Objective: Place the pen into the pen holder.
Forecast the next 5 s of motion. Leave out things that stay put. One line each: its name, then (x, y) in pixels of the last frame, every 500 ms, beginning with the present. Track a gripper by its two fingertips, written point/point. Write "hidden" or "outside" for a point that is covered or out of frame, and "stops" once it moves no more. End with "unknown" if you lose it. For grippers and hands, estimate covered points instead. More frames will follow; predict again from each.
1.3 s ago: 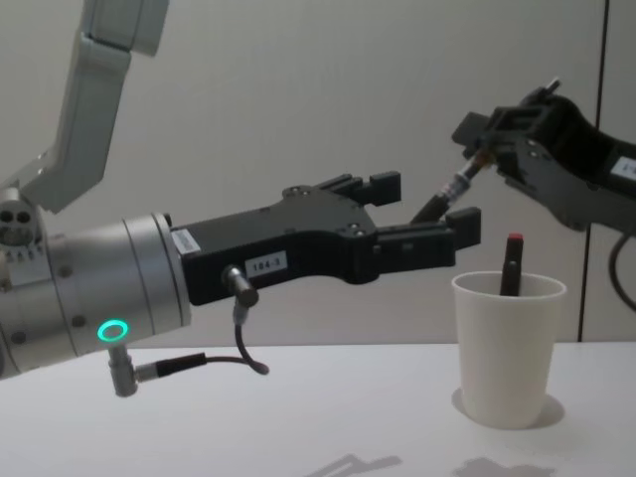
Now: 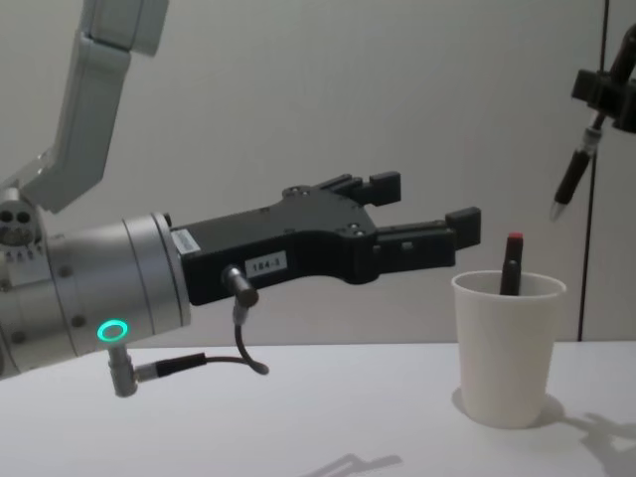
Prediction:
black ballpoint pen: (599, 118) (579, 159) (540, 206) (527, 329) stops
left gripper: (477, 226)/(397, 187) (477, 226)/(397, 187) (477, 226)/(397, 187) (477, 226)/(397, 187) (477, 226)/(397, 187) (472, 226)/(392, 189) (461, 229)/(380, 193) (423, 237)/(338, 204) (379, 241)/(291, 210) (336, 242)/(244, 212) (318, 242)/(225, 212)
right gripper: (583, 86)/(577, 81) (558, 135)/(555, 129) (521, 183)/(515, 177) (484, 197)/(524, 188) (485, 182)/(545, 173) (494, 174)/(568, 165) (514, 176)/(593, 167) (533, 233)/(618, 221) (547, 262)/(634, 248) stops

